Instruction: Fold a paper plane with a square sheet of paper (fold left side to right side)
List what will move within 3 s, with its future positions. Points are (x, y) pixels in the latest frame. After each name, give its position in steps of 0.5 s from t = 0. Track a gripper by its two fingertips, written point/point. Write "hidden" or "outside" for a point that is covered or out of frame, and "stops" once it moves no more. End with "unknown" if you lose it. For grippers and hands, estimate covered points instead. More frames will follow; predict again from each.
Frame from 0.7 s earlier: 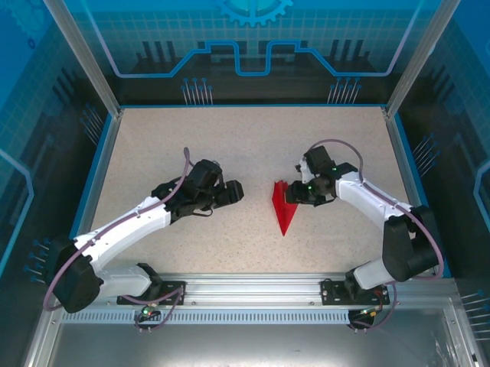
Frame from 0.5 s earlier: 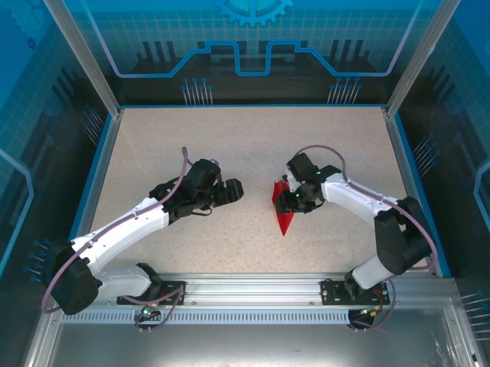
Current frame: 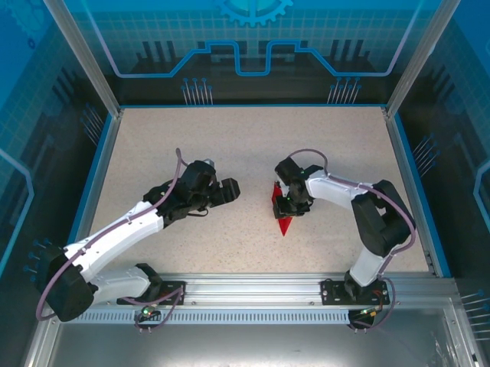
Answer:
red paper plane: (285, 205) (283, 178) (285, 170) (286, 164) stops
robot's left gripper: (213, 196)/(235, 189) (209, 194)/(231, 187) (205, 195)/(229, 189) (200, 194)/(224, 187) (184, 183)/(205, 170) (150, 182)/(176, 173) (149, 186)/(176, 182)
robot's right gripper: (279, 217)/(288, 216) (283, 190)/(284, 190) (287, 173)/(289, 173) (285, 176)/(291, 175) (296, 172)/(315, 170) (330, 174)/(358, 177) (330, 174)/(357, 175)

